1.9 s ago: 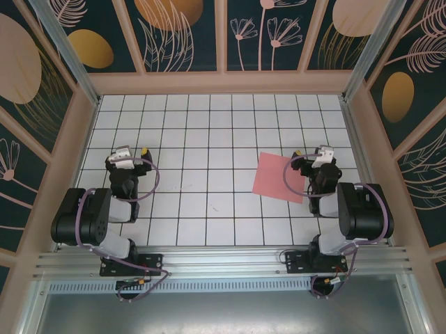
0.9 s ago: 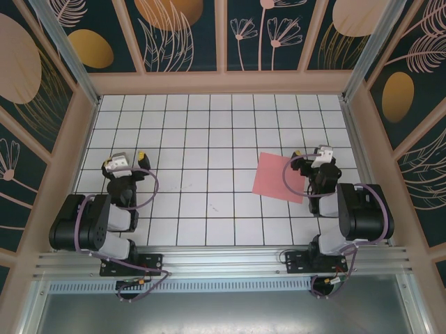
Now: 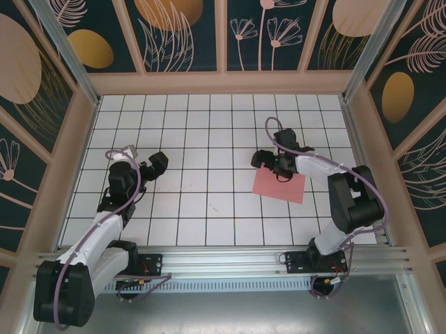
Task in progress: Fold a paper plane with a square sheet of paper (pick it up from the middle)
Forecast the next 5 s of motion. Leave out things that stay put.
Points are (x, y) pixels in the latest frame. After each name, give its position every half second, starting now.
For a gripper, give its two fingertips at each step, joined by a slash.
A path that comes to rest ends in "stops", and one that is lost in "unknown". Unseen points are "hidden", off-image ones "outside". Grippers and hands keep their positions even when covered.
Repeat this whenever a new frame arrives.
pink square paper sheet: (280, 177) (273, 177) (273, 177) (259, 180) (254, 181) (254, 181) (254, 180) (254, 180) (234, 171) (225, 169) (233, 174)
robot's left gripper: (145, 162)/(162, 154) (153, 168)/(169, 161) (163, 172)/(179, 166) (165, 172)/(180, 166) (166, 171)/(181, 165) (174, 176)/(189, 170) (175, 176)/(190, 170) (176, 176)/(190, 170) (175, 174)/(190, 169) (175, 170)/(190, 165) (191, 173)/(202, 169)
robot's right gripper: (256, 163)/(276, 170) (232, 174)/(252, 176) (258, 160)/(277, 165) (240, 177)/(259, 178) (229, 172)/(250, 172) (243, 175)/(265, 176) (240, 180)/(261, 179) (243, 179)/(259, 179) (235, 169)/(244, 170) (221, 162)/(228, 165) (234, 173)/(245, 177)

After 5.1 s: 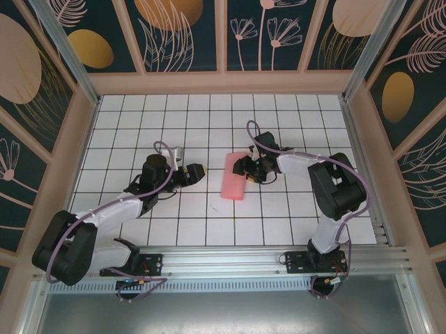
robot's left gripper: (196, 172)/(205, 169) (212, 171)/(218, 169) (218, 170)/(222, 169) (220, 170)/(223, 169) (220, 170)/(223, 169) (221, 172)/(223, 171) (224, 171)/(225, 170) (228, 173)/(229, 172) stops
robot's right gripper: (235, 173)/(245, 177) (237, 173)/(247, 177) (237, 173)/(247, 177) (236, 173)/(247, 177) (236, 173)/(247, 177) (236, 174)/(248, 177) (236, 174)/(248, 178) (236, 174)/(248, 178) (236, 174)/(248, 178) (235, 171)/(250, 175) (241, 164)/(243, 165)

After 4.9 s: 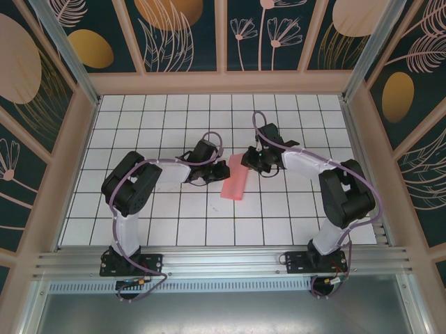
robot's right gripper: (244, 163)/(248, 165) (239, 173)/(240, 174) (240, 178)/(242, 179) (239, 179)/(241, 180) (240, 187)/(241, 188) (235, 193)/(237, 194) (236, 197)/(238, 198) (239, 187)/(241, 188) (244, 178)/(246, 179) (245, 166)/(247, 168) (246, 170)/(248, 171)

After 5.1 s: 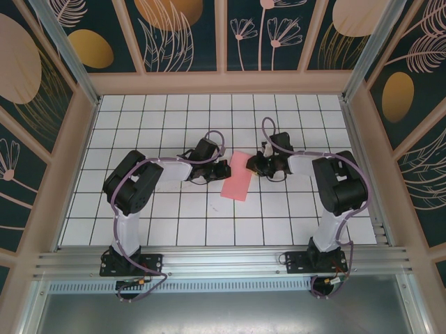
robot's right gripper: (246, 167)/(248, 169) (248, 163)/(250, 164) (251, 158)/(253, 159) (251, 157)/(253, 159) (249, 154)/(251, 155) (249, 157)/(251, 158) (244, 164)/(247, 165) (242, 169)/(245, 170) (241, 180)/(244, 181) (240, 189)/(242, 190) (236, 196)/(239, 198)

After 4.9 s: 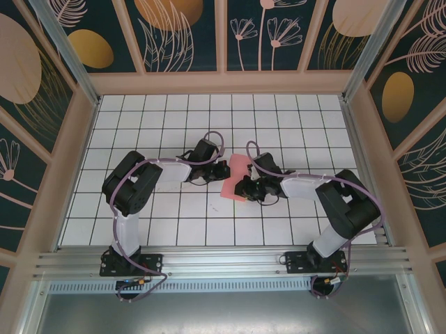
robot's left gripper: (229, 175)/(229, 175) (229, 175)/(229, 175) (229, 175)/(229, 175) (229, 175)/(229, 175) (229, 175)/(229, 175) (229, 175)/(229, 175) (228, 175)/(229, 175) (228, 175)/(229, 175) (228, 175)/(229, 175) (216, 173)/(220, 172) (197, 178)/(201, 176)
robot's right gripper: (235, 193)/(238, 194) (236, 193)/(239, 195) (239, 194)/(242, 195) (243, 177)/(246, 179) (245, 160)/(248, 162) (246, 165)/(248, 166) (246, 158)/(249, 160) (247, 154)/(249, 155) (247, 156)/(250, 158) (248, 149)/(255, 151) (235, 180)/(244, 179)

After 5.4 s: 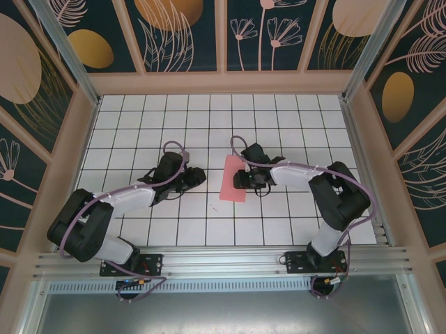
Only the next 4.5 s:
robot's left gripper: (200, 178)/(205, 176) (204, 180)/(210, 177) (212, 176)/(219, 173) (216, 179)/(222, 176) (219, 182)/(226, 180) (222, 183)/(228, 181) (219, 179)/(227, 177) (219, 181)/(227, 178) stops

